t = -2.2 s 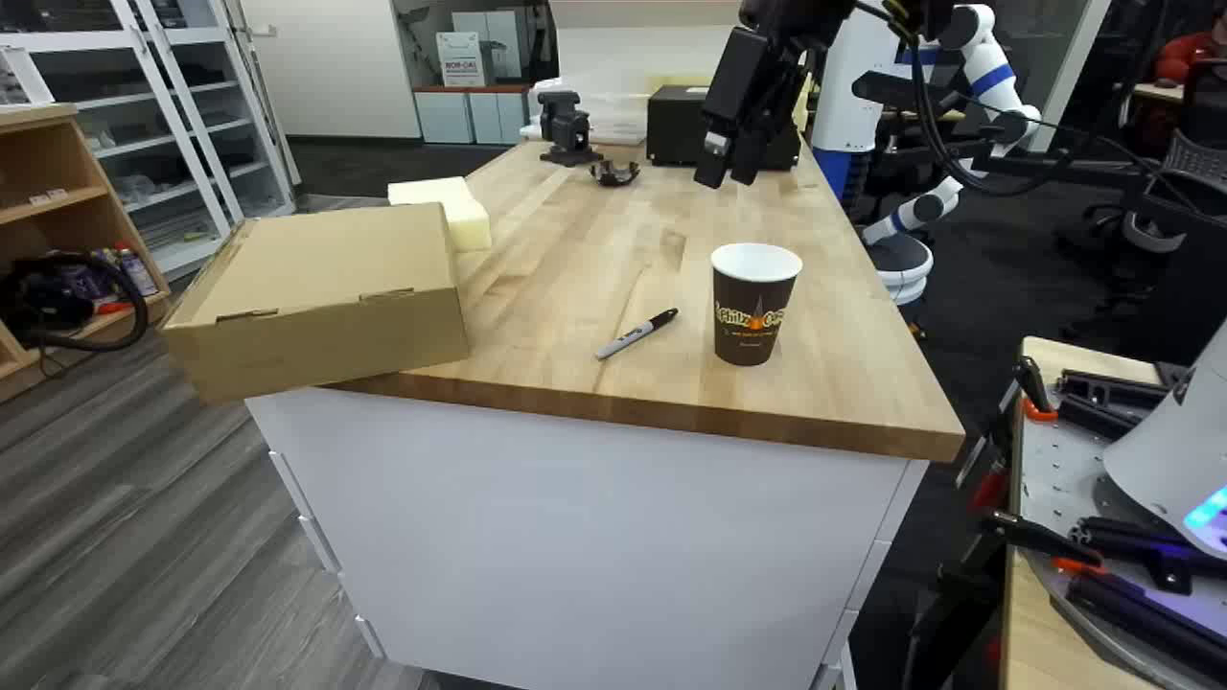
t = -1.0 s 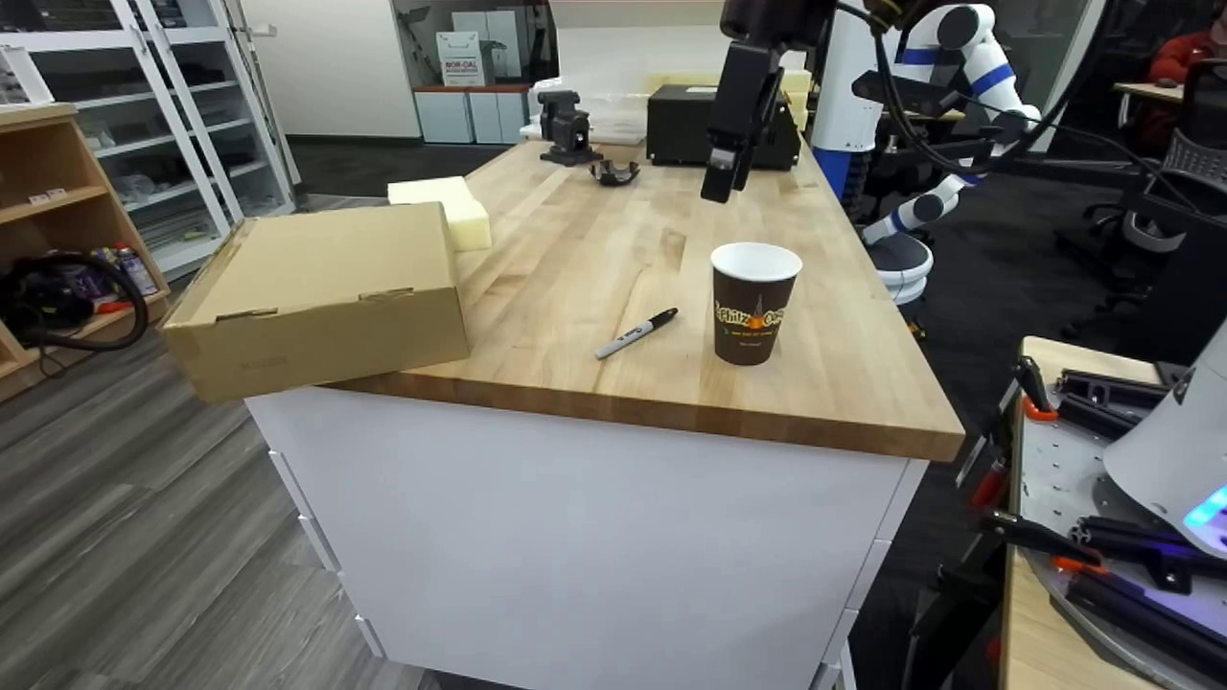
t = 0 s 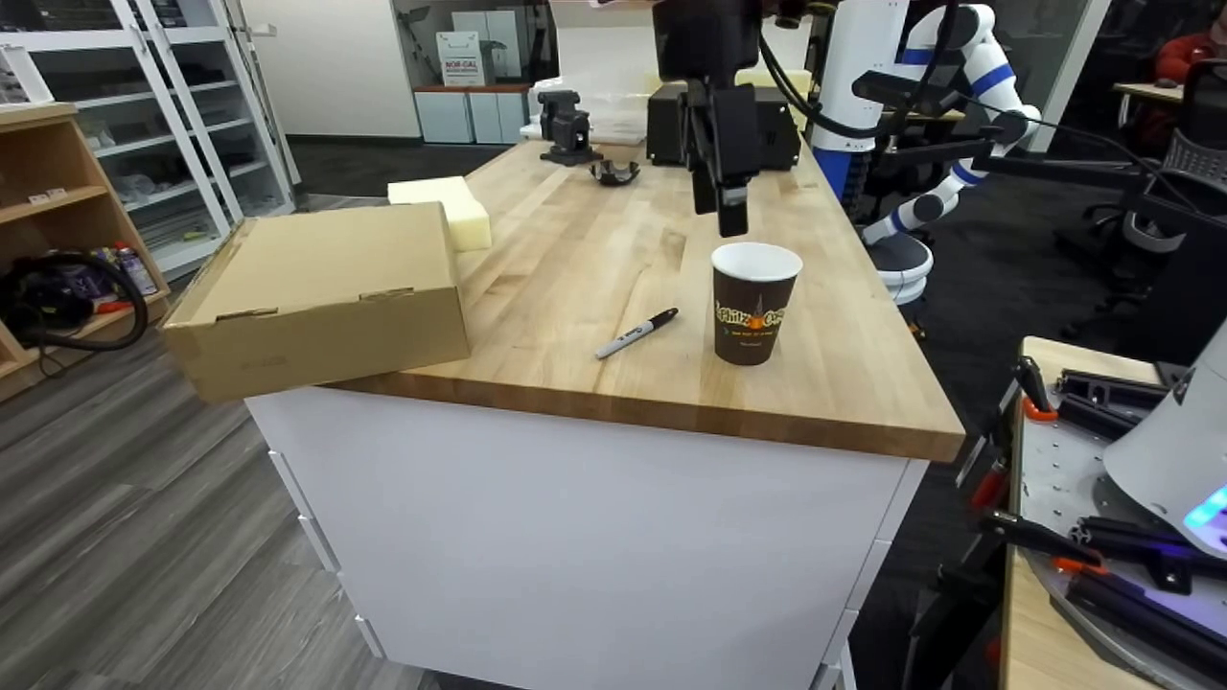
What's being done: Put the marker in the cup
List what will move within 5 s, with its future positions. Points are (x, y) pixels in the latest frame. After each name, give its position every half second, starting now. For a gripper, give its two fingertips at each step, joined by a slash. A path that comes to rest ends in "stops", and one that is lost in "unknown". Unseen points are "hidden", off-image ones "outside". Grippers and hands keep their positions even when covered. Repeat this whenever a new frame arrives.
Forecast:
gripper: (706, 213)/(731, 234) (717, 213)/(754, 237) (694, 204)/(749, 231) (619, 190)/(674, 227) (607, 208)/(664, 243) (597, 259)/(653, 289) (611, 296)/(665, 320) (616, 308)/(671, 329) (613, 317)/(667, 338) (617, 335)/(661, 353) (622, 337)/(639, 345)

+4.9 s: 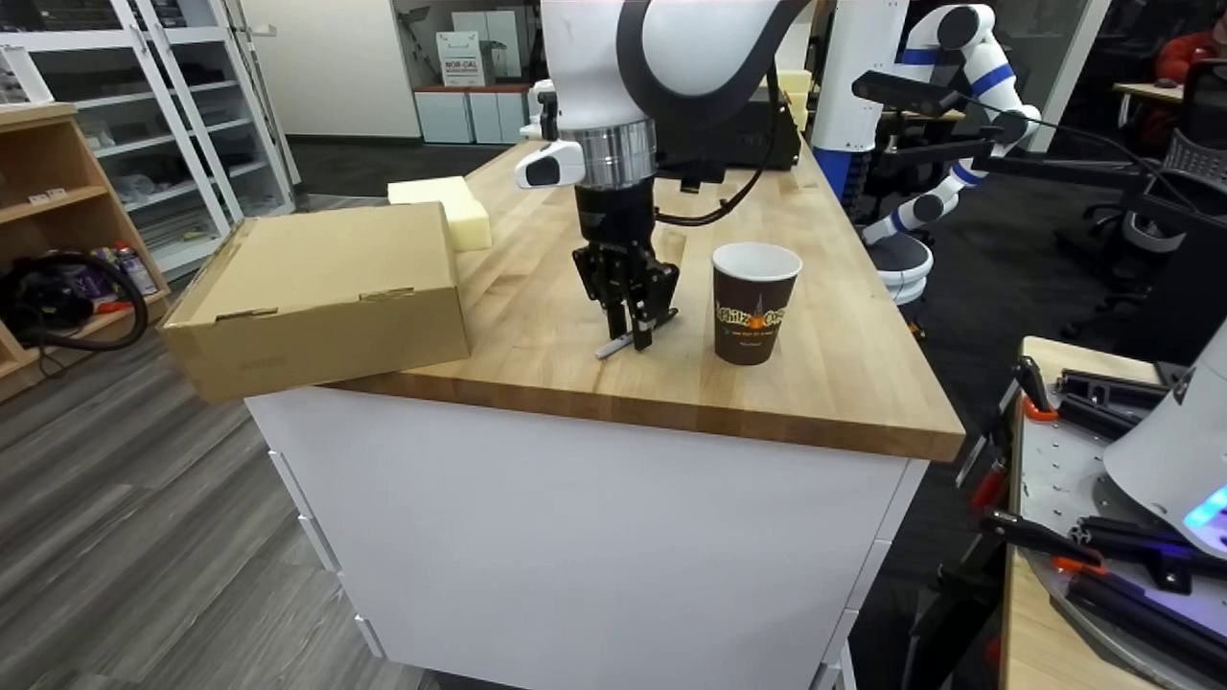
grey marker with black cap: (637, 333) (637, 332) (637, 321) (641, 307) (640, 287) (636, 260) (632, 233) (626, 241) (654, 264) (702, 257) (712, 240)
gripper: (619, 336)/(644, 346) (626, 339)/(634, 342) (622, 330)/(629, 333) (628, 313)/(636, 316) (633, 303)/(641, 306) (636, 277)/(646, 279) (625, 244)/(635, 246) (589, 239)/(599, 245) (632, 272)/(641, 280) (692, 260)/(701, 268) (700, 235)/(709, 242)

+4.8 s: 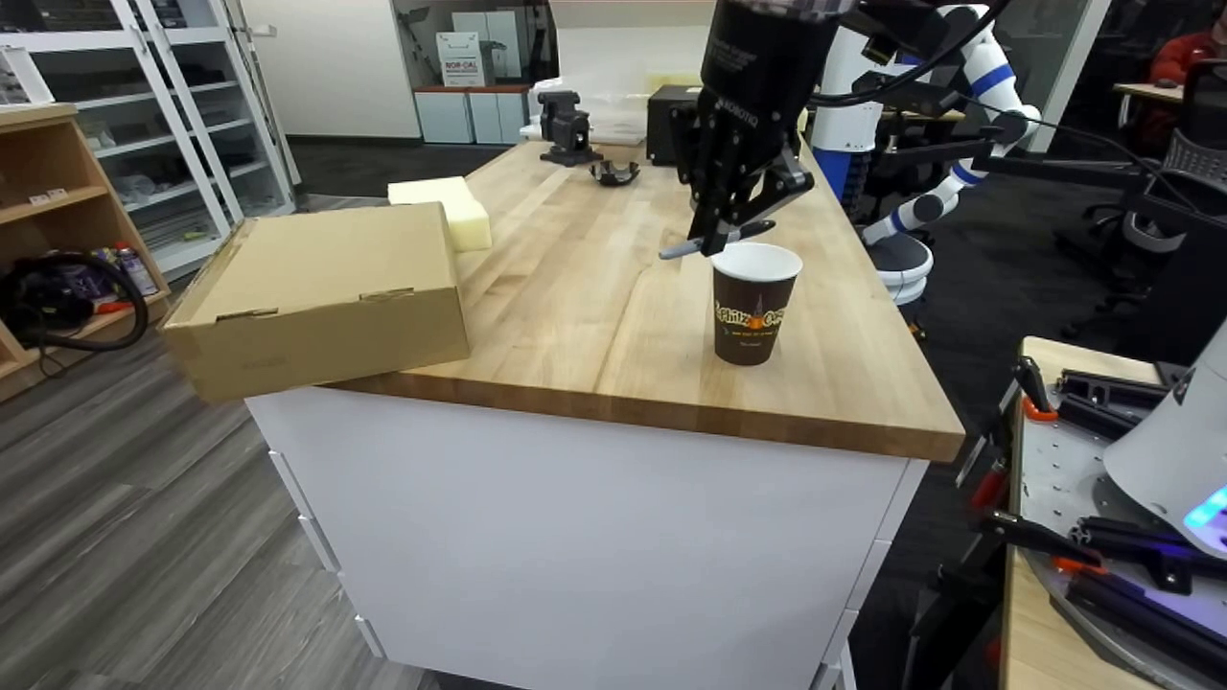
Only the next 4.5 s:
grey marker with black cap: (717, 240) (705, 240) (700, 243) (707, 251) (713, 259) (731, 252) (721, 240) (714, 245) (723, 260) (734, 275)

